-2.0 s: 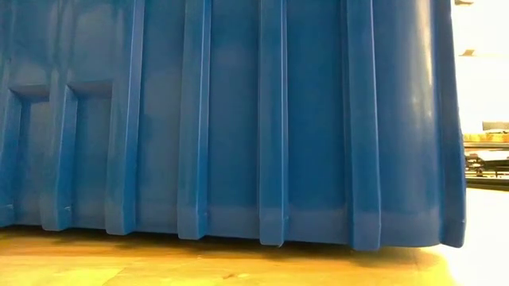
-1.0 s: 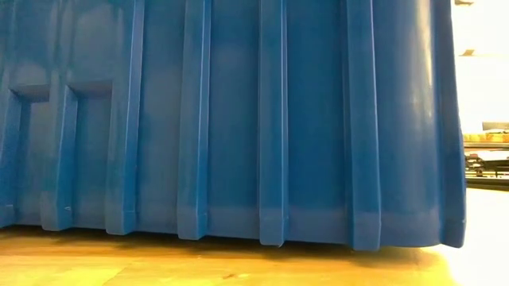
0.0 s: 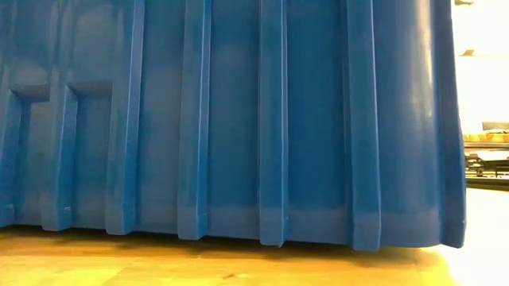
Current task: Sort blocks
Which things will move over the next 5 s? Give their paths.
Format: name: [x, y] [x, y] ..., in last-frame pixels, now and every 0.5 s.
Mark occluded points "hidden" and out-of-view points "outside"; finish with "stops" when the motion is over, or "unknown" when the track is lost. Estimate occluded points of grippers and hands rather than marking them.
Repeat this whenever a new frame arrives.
blue ribbed plastic bin: [233, 119] [213, 122] [207, 122] [198, 122] [193, 122] [191, 123] [188, 124] [188, 124] [182, 124] [186, 124] [198, 124]

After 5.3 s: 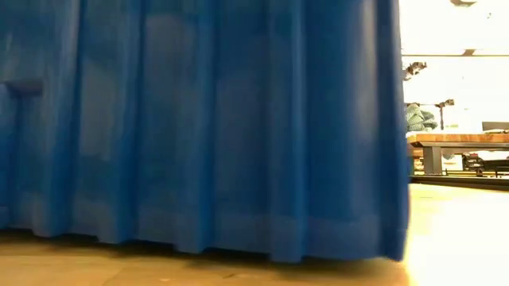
blue ribbed plastic bin: [206, 125] [232, 126] [243, 132] [256, 141] [257, 140] [258, 140] [260, 141] [261, 142] [264, 142] stops

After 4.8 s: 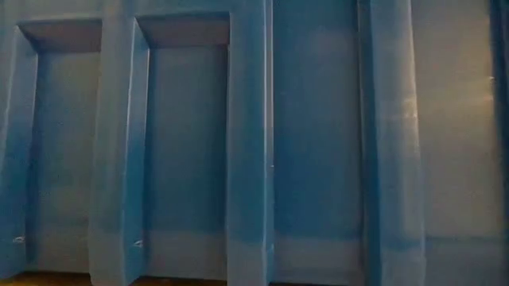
blue ribbed plastic bin: [266, 142] [266, 142] [266, 142] [266, 142] [261, 143] [256, 143] stops

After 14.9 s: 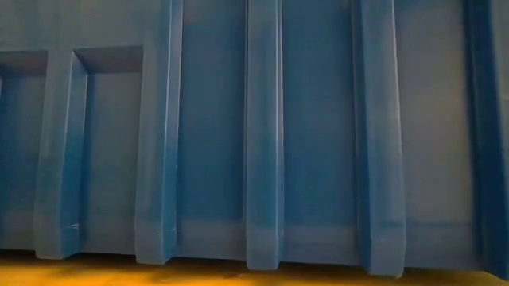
blue ribbed plastic bin: [258, 131] [258, 131] [258, 131] [258, 131] [258, 131] [255, 142] stops

